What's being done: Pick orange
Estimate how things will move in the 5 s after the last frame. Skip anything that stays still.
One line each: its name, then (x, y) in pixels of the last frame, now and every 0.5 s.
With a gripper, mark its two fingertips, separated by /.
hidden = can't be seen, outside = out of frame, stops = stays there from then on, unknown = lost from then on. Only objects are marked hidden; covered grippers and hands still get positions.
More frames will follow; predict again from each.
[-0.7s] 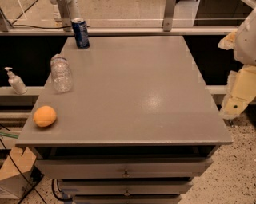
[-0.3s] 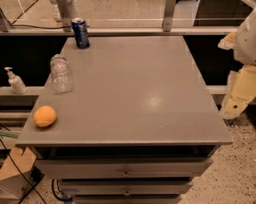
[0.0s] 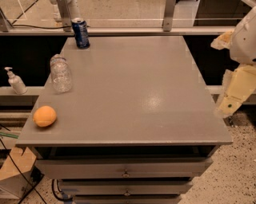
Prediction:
orange: (45, 116) (45, 116) (45, 116) (45, 116) (45, 116) (45, 116) (45, 116) (45, 116) (45, 116) (47, 115) (57, 108)
robot gripper: (212, 45)/(218, 115) (179, 48)/(186, 115) (163, 48)/(170, 115) (147, 53)/(154, 117) (114, 66)/(123, 126) (86, 78)/(95, 135) (58, 90)/(68, 145) (44, 95)/(51, 146) (36, 101)/(40, 143) (39, 105)/(40, 127) (50, 99)/(50, 116)

